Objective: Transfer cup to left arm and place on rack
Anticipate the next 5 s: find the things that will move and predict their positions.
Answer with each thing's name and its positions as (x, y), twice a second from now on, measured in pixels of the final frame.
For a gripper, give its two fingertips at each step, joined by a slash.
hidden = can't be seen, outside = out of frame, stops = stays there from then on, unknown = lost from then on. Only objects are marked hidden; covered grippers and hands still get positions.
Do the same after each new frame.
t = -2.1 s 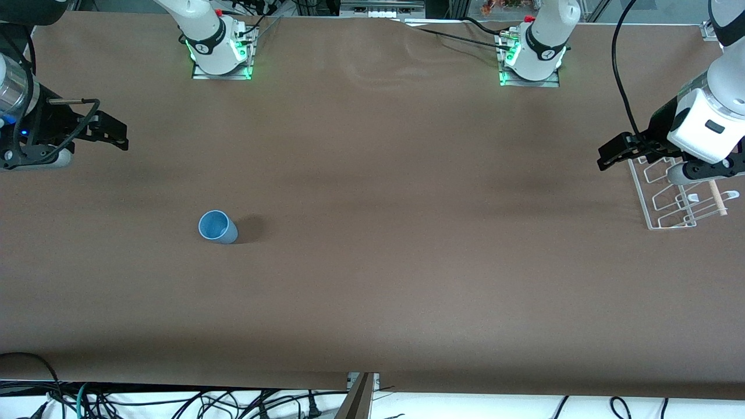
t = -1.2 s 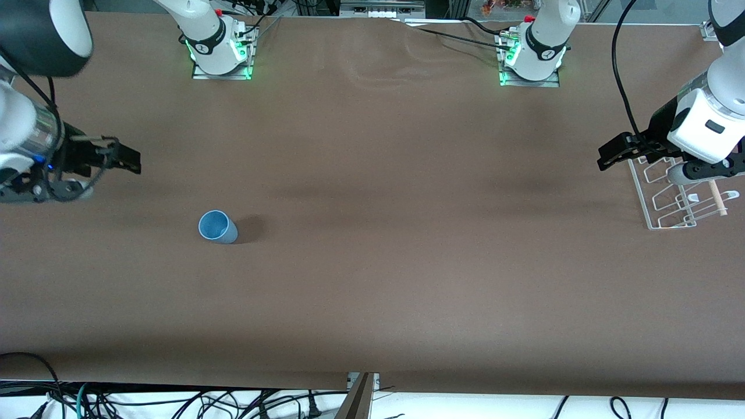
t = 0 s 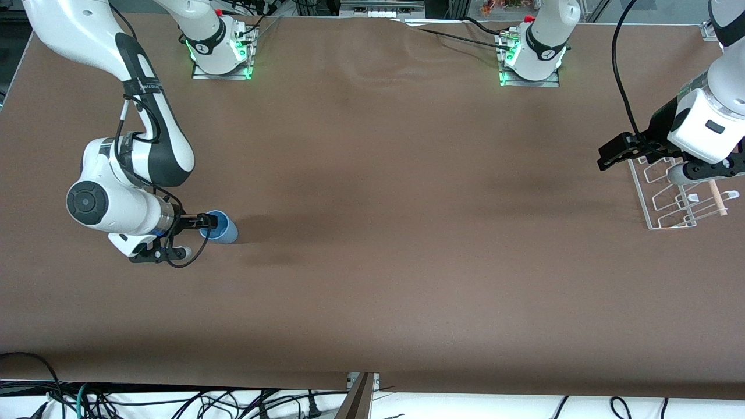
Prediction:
blue cup: (218, 227) (218, 227) (218, 227) (227, 233) (289, 227) (350, 220) (395, 206) (414, 191) stops
robot's left gripper: (601, 165)/(645, 159) (601, 165)/(645, 159) (601, 165)/(644, 159) (601, 165)/(644, 159) (599, 166)/(643, 159) (602, 171)/(646, 165) (601, 172)/(647, 173) (539, 191)/(582, 210) (499, 230)/(534, 263) (476, 218)/(503, 253) (452, 173)/(467, 207)
robot's right gripper: (182, 226)/(214, 224) (186, 224)/(217, 222) (202, 224)/(210, 223) (212, 230)/(214, 230) (259, 230)/(260, 230) (333, 217)/(335, 217) (382, 201)/(383, 201) (397, 188)/(399, 188) stops

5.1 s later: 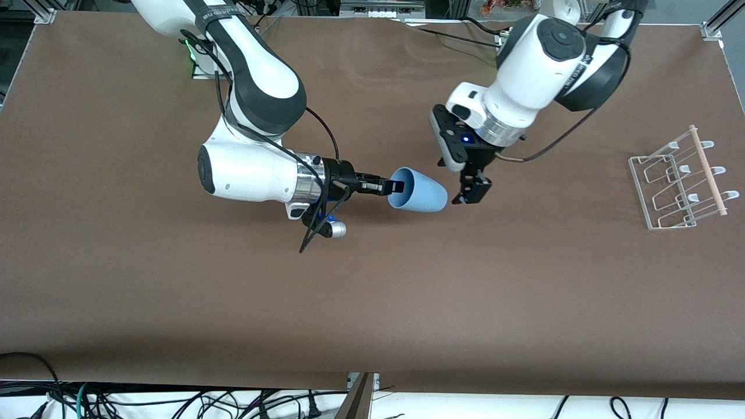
blue cup: (418, 191) (419, 189) (421, 185) (423, 182) (448, 187) (511, 199) (578, 203) (664, 168) (676, 151) (685, 135) (691, 126)
robot's left gripper: (443, 167)/(456, 202) (433, 172)/(447, 206) (429, 173)/(443, 207) (423, 179)/(435, 208) (427, 184)/(437, 210) (474, 198)/(489, 224) (579, 189)/(600, 214) (668, 143)/(692, 164) (697, 109)/(723, 126) (690, 104)/(716, 117) (690, 105)/(715, 116)
robot's right gripper: (401, 187)/(402, 187) (402, 184)/(404, 185) (404, 182)/(406, 182) (408, 178)/(409, 178) (407, 179)/(410, 180) (351, 192)/(368, 200) (294, 201)/(318, 210) (229, 205)/(262, 212) (154, 207)/(190, 215) (94, 179)/(138, 185) (67, 152)/(113, 157)

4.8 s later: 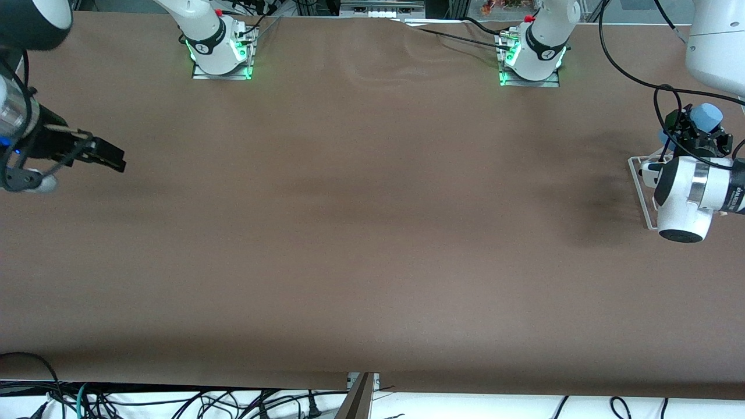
blue cup: (690, 126) (692, 127) (692, 129) (688, 132) (675, 148) (661, 157) stops
robot's left gripper: (690, 105)/(716, 117) (693, 105)/(718, 117) (693, 109)/(718, 120) (689, 112)/(713, 124) (684, 113)/(715, 129) (689, 115)/(723, 129) (676, 138)/(714, 155) (649, 145)/(696, 163) (622, 150)/(670, 160) (620, 151)/(667, 158) (606, 147)/(653, 145)

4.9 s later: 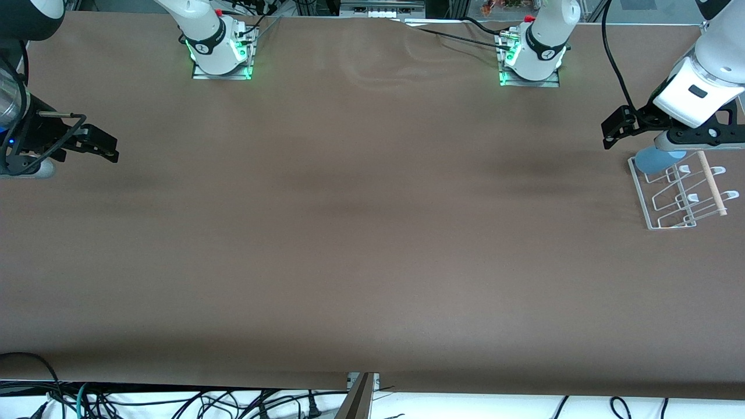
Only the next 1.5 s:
robot's left gripper: (606, 145)/(653, 144) (609, 151)/(655, 148) (622, 154)/(670, 152) (622, 151)/(671, 147)

